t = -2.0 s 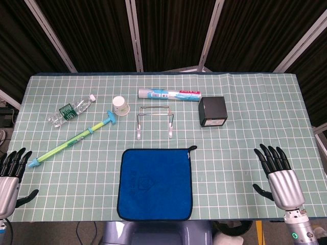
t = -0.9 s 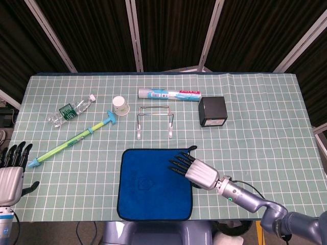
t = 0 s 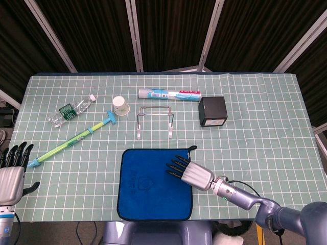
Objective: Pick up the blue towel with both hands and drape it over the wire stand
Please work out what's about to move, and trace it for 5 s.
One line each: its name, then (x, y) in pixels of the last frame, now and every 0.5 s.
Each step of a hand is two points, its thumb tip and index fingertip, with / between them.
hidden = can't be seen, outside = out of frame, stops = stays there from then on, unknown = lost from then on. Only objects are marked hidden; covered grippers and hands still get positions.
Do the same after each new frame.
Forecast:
left hand: (39, 183)/(33, 145) (39, 182)/(32, 144) (38, 182)/(32, 145) (39, 183)/(32, 145) (38, 183)/(32, 145) (44, 181)/(39, 144) (57, 177)/(59, 141) (96, 175)/(110, 158) (121, 183)/(134, 170) (119, 182)/(132, 170) (125, 181)/(136, 171)
right hand: (186, 182)/(166, 171) (183, 182)/(162, 171) (183, 181)/(161, 170) (187, 180)/(166, 170) (182, 180)/(165, 172) (179, 180)/(169, 175) (178, 180)/(172, 177) (177, 179)/(172, 176) stops

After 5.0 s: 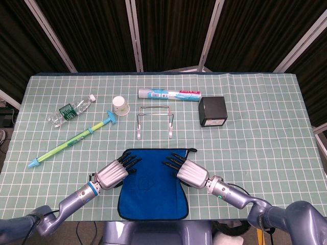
blue towel: (153, 184) (153, 184) (154, 184) (154, 175) (151, 152) (145, 128) (143, 116) (145, 117) (147, 119) (148, 123) (150, 124)
left hand: (125, 181)/(136, 171) (128, 180)/(138, 172) (131, 180)/(138, 174) (131, 170)/(138, 163) (129, 146)/(137, 136) (125, 117)/(132, 107) (120, 104)/(126, 93) (119, 107)/(125, 97) (118, 111)/(123, 102) (119, 117)/(124, 107) (119, 120)/(124, 110)
right hand: (178, 179)/(173, 174) (178, 179)/(173, 175) (179, 179)/(174, 175) (179, 170)/(173, 165) (174, 146)/(167, 139) (167, 116)/(160, 108) (166, 106)/(160, 97) (169, 108)/(163, 98) (174, 110)/(168, 101) (176, 114)/(170, 105) (181, 117)/(175, 108)

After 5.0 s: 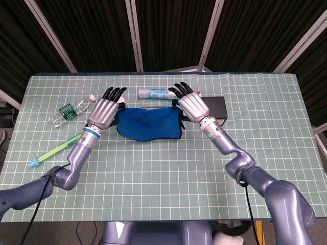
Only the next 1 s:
left hand: (119, 120)/(124, 110) (117, 124)/(122, 113) (100, 129)/(103, 99)
right hand: (181, 117)/(175, 108) (182, 123)/(171, 100) (196, 132)/(184, 105)

